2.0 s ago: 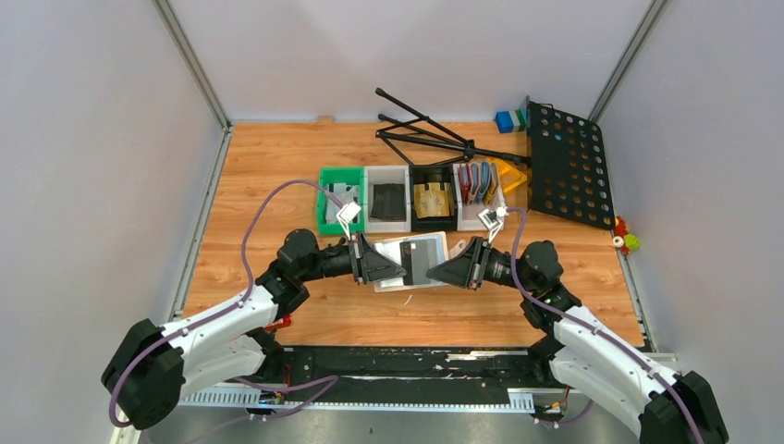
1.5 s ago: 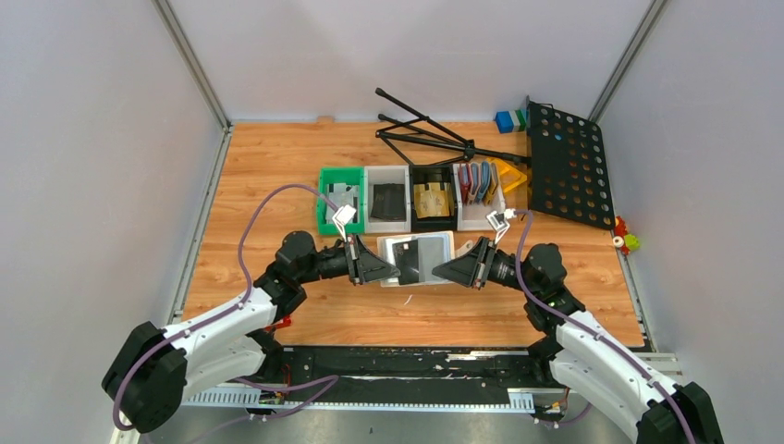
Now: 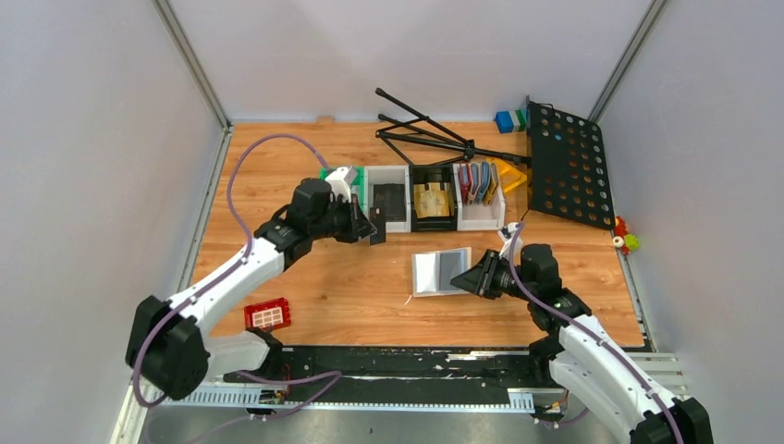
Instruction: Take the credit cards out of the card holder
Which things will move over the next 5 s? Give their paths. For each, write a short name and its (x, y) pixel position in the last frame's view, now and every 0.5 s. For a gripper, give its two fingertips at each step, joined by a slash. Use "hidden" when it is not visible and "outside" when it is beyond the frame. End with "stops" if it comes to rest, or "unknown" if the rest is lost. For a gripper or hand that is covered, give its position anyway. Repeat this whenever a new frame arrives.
beige card holder with clear sleeves: (441, 271) (438, 274) (434, 274) (427, 271) (421, 269) (416, 278) (412, 287) (414, 289) (412, 289) (409, 289) (404, 288)
black credit card: (377, 224) (385, 207) (388, 200) stops
dark grey credit card: (452, 270) (449, 272) (445, 272) (439, 270) (433, 267) (427, 278) (423, 288) (425, 289) (423, 289) (421, 289) (416, 288)
robot's left gripper: (375, 230)/(375, 230) (391, 201)/(391, 201) (381, 199)/(393, 200) (362, 221)/(390, 226) (387, 260)/(402, 265) (407, 259)/(407, 259) (404, 278)/(404, 278) stops
robot's right gripper: (452, 281)/(453, 282) (450, 285)/(451, 285) (450, 286)/(452, 286) (447, 282)/(448, 282) (436, 277)/(437, 277) (430, 277)/(431, 277) (433, 283)/(437, 283) (437, 287)/(454, 288) (442, 289)/(462, 291) (444, 289)/(444, 289) (428, 279)/(428, 279)

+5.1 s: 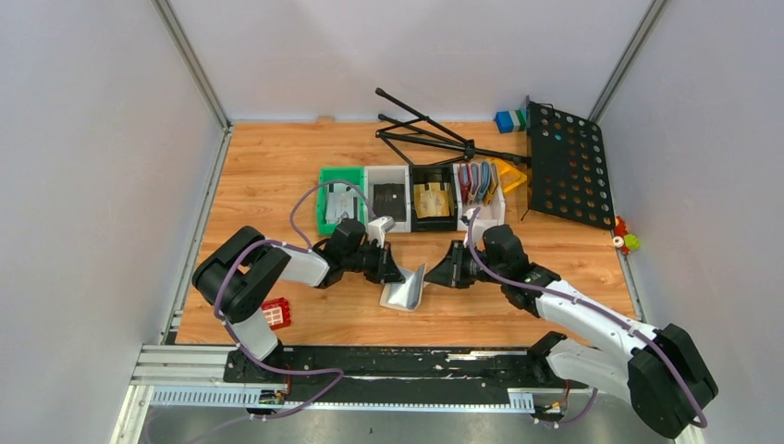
robot's right gripper: (425, 278)/(425, 278) (410, 277)/(410, 277) (438, 280)/(438, 280) (450, 286)/(450, 286) (432, 287)/(457, 285) (409, 289)/(435, 283) (393, 290)/(421, 282) (395, 288)/(422, 280) (395, 290)/(426, 280) (397, 295)/(427, 284) (421, 293)/(451, 283)

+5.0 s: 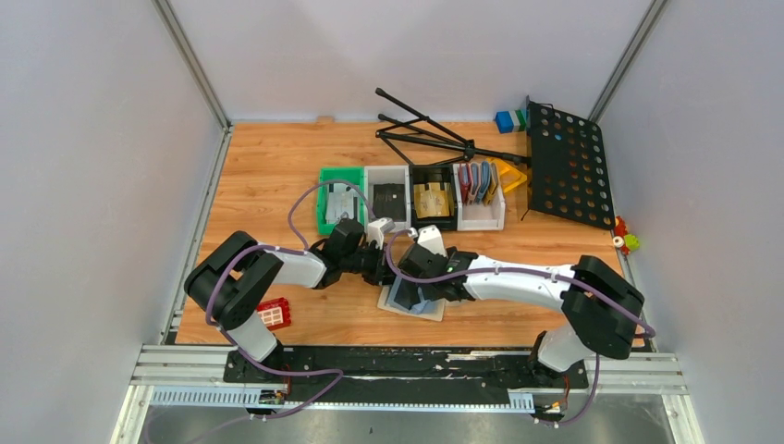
beige card holder with clear sleeves: (412, 296) (412, 296) (413, 296) (410, 297) (408, 299) (409, 298) (417, 286) (421, 277) stops
dark grey credit card: (403, 292) (405, 292) (407, 292) (403, 292) (399, 293) (399, 292) (407, 280) (408, 273) (409, 270) (412, 272) (419, 273)
robot's left gripper: (403, 283)/(403, 283) (403, 283)/(403, 283) (402, 284)/(404, 284) (396, 279)/(405, 282) (398, 281)/(404, 282) (397, 283)/(397, 283) (402, 271)/(402, 271) (404, 262)/(404, 262) (401, 260)/(401, 260) (402, 259)/(402, 259) (389, 260)/(389, 260)
robot's right gripper: (418, 293)/(449, 283) (433, 280)/(455, 274) (421, 297)/(421, 297) (412, 300)/(412, 300) (408, 296)/(408, 296) (417, 293)/(418, 293) (419, 282)/(427, 282) (416, 275)/(420, 275) (415, 271)/(416, 271) (411, 270)/(411, 270) (425, 269)/(425, 269)

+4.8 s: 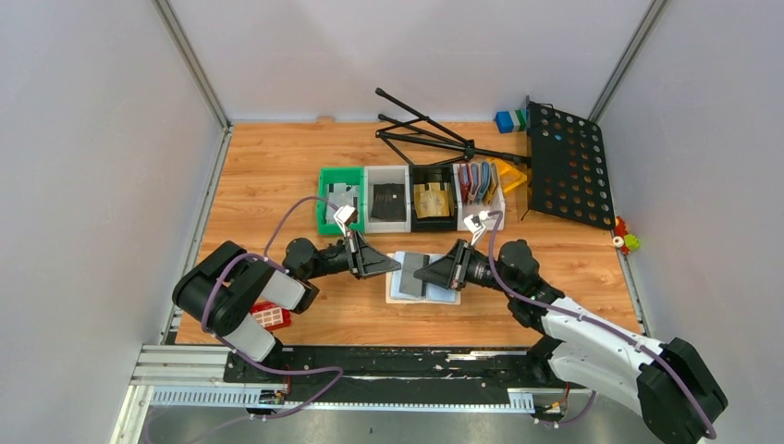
beige card holder with clear sleeves: (423, 278) (409, 274) (405, 277) (411, 278) (414, 280) (417, 280) (418, 280) (412, 283) stops
dark grey credit card: (413, 275) (426, 270) (409, 275) (402, 275) (401, 277) (402, 277) (404, 277) (399, 279) stops
robot's right gripper: (416, 272)/(416, 272) (429, 268)/(429, 268) (409, 273)/(409, 273) (402, 273)/(402, 273) (402, 272)/(404, 273) (409, 272)/(409, 272) (412, 272)/(412, 272) (408, 278)/(409, 278) stops

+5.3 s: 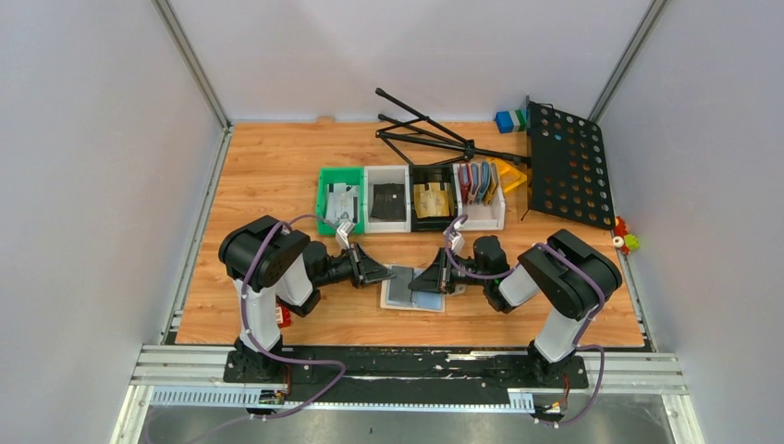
robot's right gripper: (409, 284)/(409, 285) (406, 284)/(408, 285) (407, 283)/(407, 283) (407, 283)/(407, 283) (407, 279)/(407, 279) (410, 275)/(411, 276) (412, 268)/(412, 268) stops

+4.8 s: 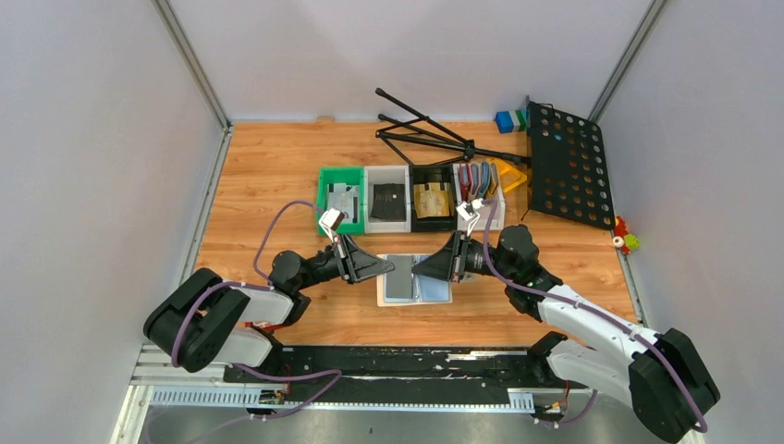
beige card holder with clear sleeves: (414, 280) (413, 280) (412, 280) (408, 282) (404, 285) (405, 279) (403, 278) (397, 276) (394, 275) (388, 267) (379, 258)
robot's left gripper: (393, 266)/(393, 266) (393, 265)/(393, 265) (393, 266)/(393, 266) (392, 267)/(392, 267) (394, 267)/(394, 267) (393, 263)/(393, 263) (389, 261)/(389, 261) (387, 255)/(387, 255) (386, 254)/(386, 254) (380, 246)/(380, 246) (362, 243)/(362, 243)
robot's right gripper: (412, 268)/(413, 268) (410, 269)/(410, 269) (408, 271)/(409, 270) (407, 272)/(407, 272) (404, 276)/(404, 276) (399, 272)/(400, 271) (392, 271)/(393, 270) (396, 269)/(396, 269) (397, 269)/(397, 269) (399, 273)/(399, 272) (413, 270)/(413, 270)

